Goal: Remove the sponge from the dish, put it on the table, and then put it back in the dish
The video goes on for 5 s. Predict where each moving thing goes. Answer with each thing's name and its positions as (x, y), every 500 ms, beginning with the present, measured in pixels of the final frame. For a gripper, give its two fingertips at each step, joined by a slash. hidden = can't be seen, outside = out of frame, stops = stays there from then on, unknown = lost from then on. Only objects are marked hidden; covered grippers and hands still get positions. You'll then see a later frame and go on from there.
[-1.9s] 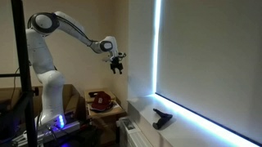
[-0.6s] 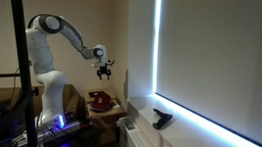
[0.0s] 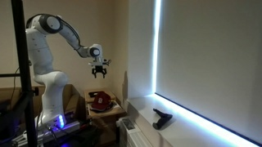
gripper: (104, 78)/(96, 78) (88, 80)/(80, 79) (87, 80)/(79, 79) (91, 83)/(84, 82) (91, 84)/(86, 83) (93, 86)/(90, 84) (93, 87)/(91, 85) (95, 91)/(95, 88) (96, 93)/(96, 90) (96, 95)/(96, 91) (96, 96)/(96, 93)

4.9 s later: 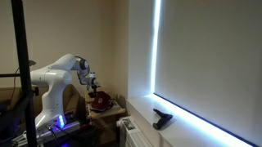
yellow sponge: (96, 94) (96, 94) (96, 93) (97, 91) (97, 87) (92, 86) (89, 92) (88, 98) (89, 99) stops
gripper: (96, 96)/(96, 93) (96, 96)/(96, 94) (96, 95)/(96, 94) (96, 92)/(96, 92) (96, 87)/(96, 87) (91, 85)/(91, 85) (87, 92)/(87, 92) (86, 98)/(86, 98) (88, 99)/(88, 99) (89, 99)/(88, 97) (92, 94)/(90, 93)

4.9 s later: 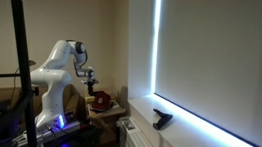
yellow sponge: (90, 99) (90, 99) (90, 99) (90, 99) (90, 99) (90, 99) (90, 99) (90, 98) (91, 98) (93, 93) (94, 89)
gripper: (91, 95)/(89, 94) (93, 84)/(91, 83) (92, 87)/(90, 85) (88, 97)/(86, 96) (90, 99)/(88, 98) (90, 97)/(87, 97) (91, 99)/(89, 97) (90, 99)/(89, 98) (91, 99)/(90, 99) (92, 97)/(92, 97) (93, 87)/(93, 86)

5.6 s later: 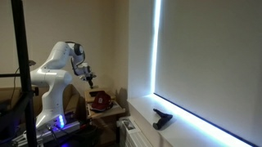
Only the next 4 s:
yellow sponge: (94, 87) (95, 88) (96, 89) (96, 91) (95, 93) stops
gripper: (92, 88)/(92, 88) (94, 90)/(94, 90) (95, 90)/(95, 90) (93, 92)/(93, 92) (93, 94)/(93, 94) (93, 95)/(93, 95) (94, 95)/(93, 95) (95, 95)/(95, 95) (96, 95)/(95, 94)

